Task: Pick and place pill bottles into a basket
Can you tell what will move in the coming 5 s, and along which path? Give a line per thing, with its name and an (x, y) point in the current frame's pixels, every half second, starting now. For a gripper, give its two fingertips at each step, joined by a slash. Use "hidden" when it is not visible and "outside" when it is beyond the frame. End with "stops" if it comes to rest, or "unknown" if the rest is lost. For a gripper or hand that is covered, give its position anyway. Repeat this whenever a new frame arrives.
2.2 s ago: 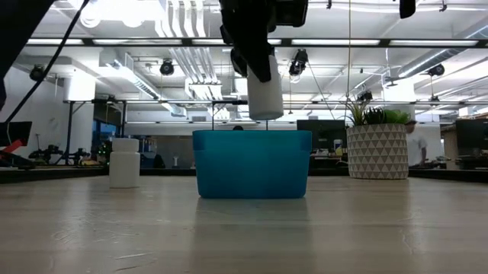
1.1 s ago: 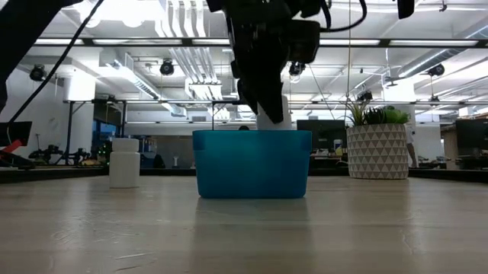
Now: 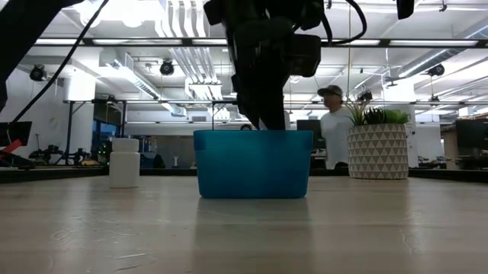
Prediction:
robot's left gripper: (274, 142)/(275, 134) (280, 140)/(282, 132) (278, 140)/(280, 128) (281, 120)/(283, 104) (270, 87)/(271, 71) (232, 55)/(231, 40) (194, 74)/(187, 64) (148, 101)/(137, 93) (136, 125)/(124, 119) (133, 135)/(122, 132) (141, 138)/(132, 135)

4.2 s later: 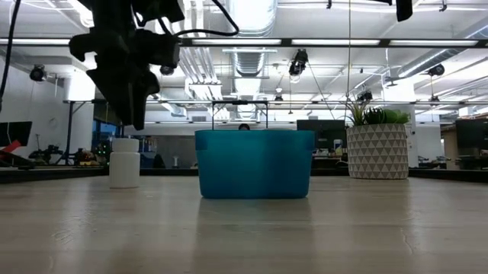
white pill bottle: (124, 163) (127, 162) (131, 161) (131, 162) (131, 163) (130, 164) (131, 164) (140, 157) (166, 128) (185, 112) (204, 95)
robot's left gripper: (142, 125)/(131, 120) (136, 136)/(126, 134) (142, 137)/(133, 134) (142, 137)/(132, 133) (144, 136)/(134, 130) (140, 146)/(130, 140) (145, 160)/(134, 154) (142, 159)/(134, 154) (174, 120)/(169, 111) (189, 78)/(186, 67) (210, 78)/(206, 65)

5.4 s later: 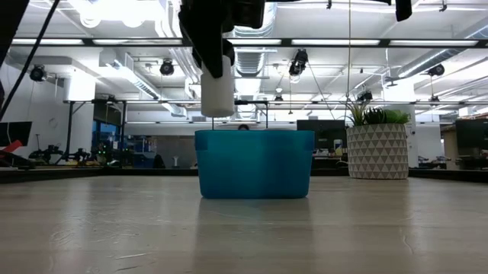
white pill bottle: (217, 86) (237, 109) (237, 123) (233, 137) (227, 147) hidden hidden hidden hidden hidden hidden
robot's left gripper: (220, 87)/(216, 75) (239, 110)/(236, 98) (241, 119)/(237, 109) (240, 138)/(236, 130) (225, 151)/(220, 145) (238, 152)/(234, 143) (231, 143)/(225, 133) (230, 88)/(226, 76) (217, 27)/(222, 14) outside outside

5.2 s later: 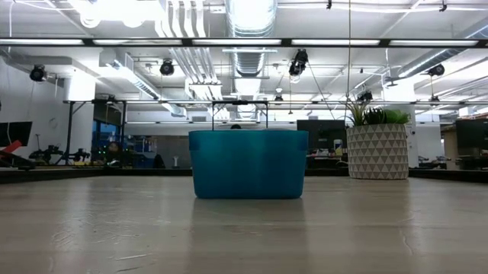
robot's left gripper: outside outside outside outside outside outside (111, 7)/outside (116, 56)/(96, 45) (118, 64)/(97, 54) (118, 69)/(98, 58) (118, 69)/(98, 58)
robot's right gripper: outside outside outside outside outside outside outside (375, 75)/(374, 78) (374, 81)/(373, 83) stops

